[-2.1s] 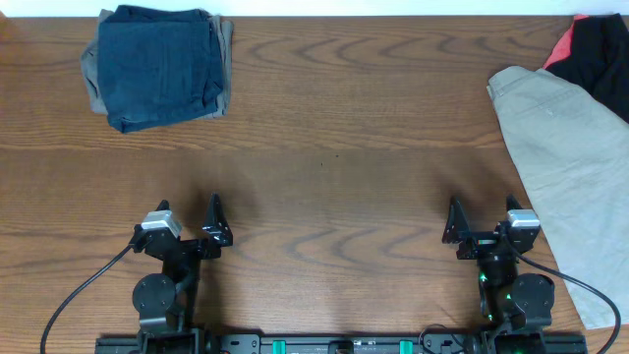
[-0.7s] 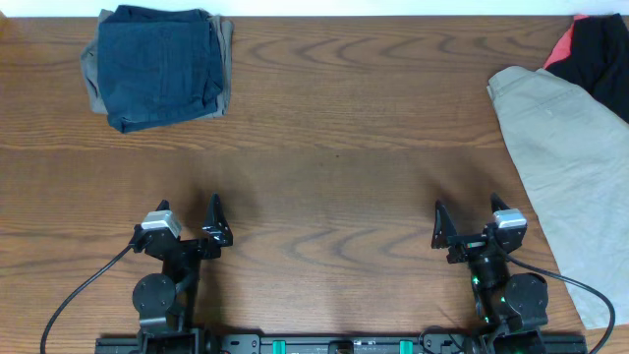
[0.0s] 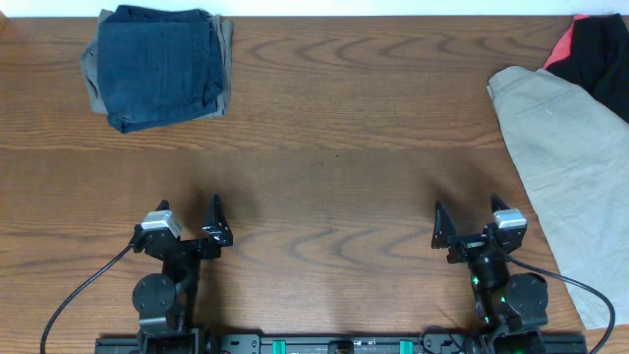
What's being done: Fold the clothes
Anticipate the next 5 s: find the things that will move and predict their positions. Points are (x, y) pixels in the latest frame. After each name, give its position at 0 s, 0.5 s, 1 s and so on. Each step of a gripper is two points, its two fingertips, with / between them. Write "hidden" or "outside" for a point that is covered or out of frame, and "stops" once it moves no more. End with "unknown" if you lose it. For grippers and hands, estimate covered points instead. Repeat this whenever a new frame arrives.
robot's right gripper: (440, 201)/(490, 196) (440, 201)/(490, 196) (423, 209)/(463, 198) (421, 228)/(438, 199) (437, 130)/(488, 130) (474, 81)/(529, 79) (489, 104)/(538, 101) (487, 103)/(529, 99) (490, 108)/(522, 104) (511, 111)/(514, 110) (514, 110)/(514, 110)

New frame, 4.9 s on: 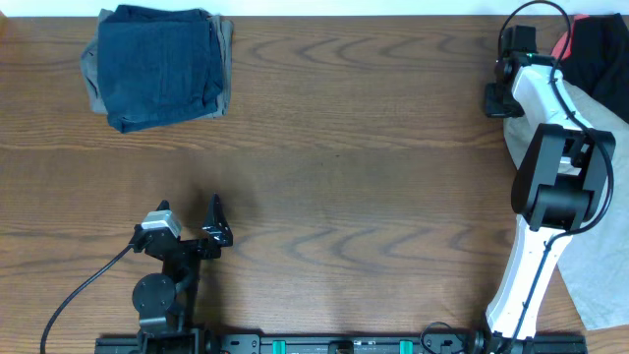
khaki shorts: (584, 186) (527, 174) (470, 162) (398, 169) (364, 182) (358, 184) (355, 186) (352, 187) (342, 195) stops
robot's right gripper: (513, 111)/(513, 111) (522, 76)/(522, 76) (394, 69)/(394, 69) (283, 140)/(286, 138) (255, 180)/(273, 167) (273, 159)/(290, 147) (272, 159)/(272, 159) (261, 189)/(261, 189) (260, 198)/(262, 197) (377, 144)/(383, 144) (442, 173)/(443, 173)

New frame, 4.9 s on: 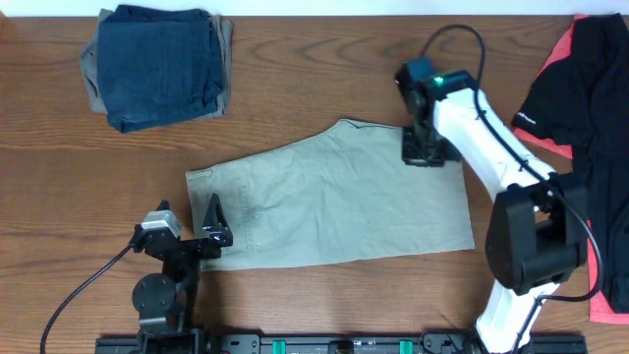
khaki shorts: (340, 200) (340, 200) (347, 209) stops
robot's left gripper: (171, 202)/(216, 195) (171, 202)/(216, 195) (171, 202)/(216, 195) (171, 202)/(216, 195) (171, 202)/(216, 195) (171, 202)/(216, 195) (208, 204)/(238, 200) (204, 205)/(240, 201) (164, 190)/(212, 172) (169, 216)/(209, 193) (192, 220)/(228, 201)
robot's right gripper: (433, 166)/(434, 166) (455, 199)/(455, 199) (464, 220)/(464, 220) (488, 203)/(510, 216) (520, 170)/(563, 202) (532, 172)/(574, 207) stops

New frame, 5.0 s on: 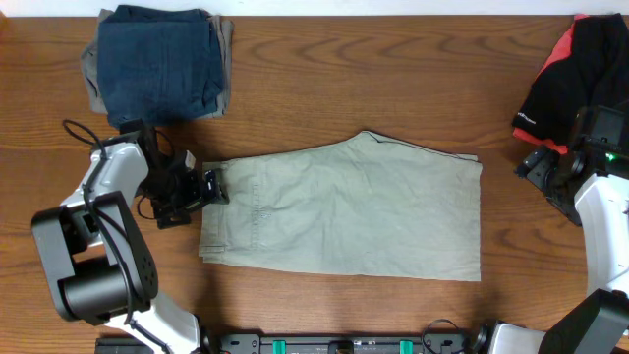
khaki shorts: (349, 210) (349, 210) (351, 210) (336, 212) (298, 206) (308, 205) (328, 208) (337, 209) stops
robot's left gripper: (192, 220)/(228, 201) (198, 215)/(230, 197) (222, 214)/(234, 207) (218, 221)/(219, 220) (179, 187)/(180, 187) (223, 170)/(224, 170) (306, 179)/(307, 179) (350, 201)/(351, 201) (350, 209)/(377, 213) (343, 223)/(364, 227) (359, 250)/(366, 252)

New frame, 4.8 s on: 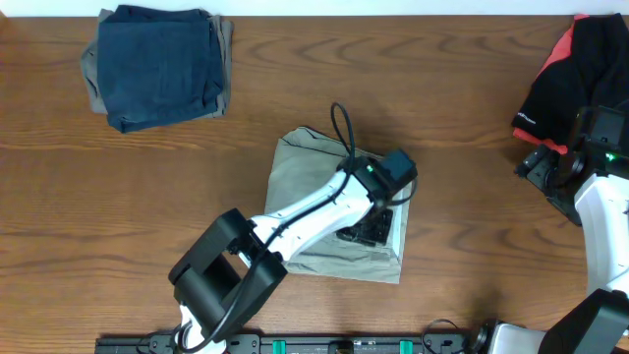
khaki shorts: (338, 207) (338, 207) (338, 207) (338, 207) (336, 207) (330, 207) (325, 207) (296, 165) (259, 110) (228, 78) (202, 64)
robot's left gripper: (358, 240)/(366, 242) (361, 256)/(369, 258) (321, 220)/(370, 227) (213, 184)/(256, 167) (239, 204)/(274, 189) (270, 210)/(295, 197) (282, 213)/(283, 212) (245, 138)/(246, 137) (219, 80)/(220, 80) (186, 58)/(187, 58) (171, 35)/(171, 34)

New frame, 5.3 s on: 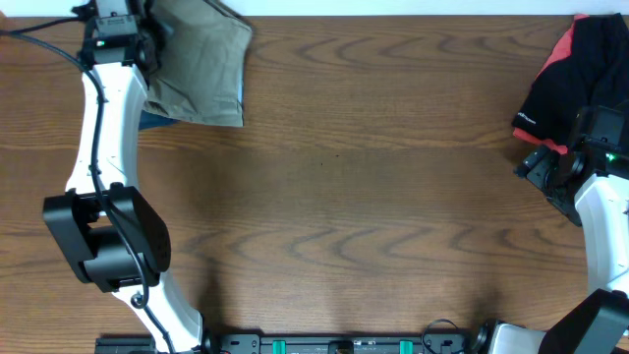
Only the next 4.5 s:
khaki shorts: (188, 59) (177, 59) (175, 65) (174, 70) stops
robot's left gripper: (143, 38)/(144, 37) (124, 42)/(125, 41) (104, 62)/(116, 47) (120, 60)/(130, 51) (145, 76)/(153, 71) (128, 100)/(135, 95) (168, 73)/(176, 69) (196, 108)/(200, 106) (159, 95)/(200, 70) (182, 150)/(230, 127)

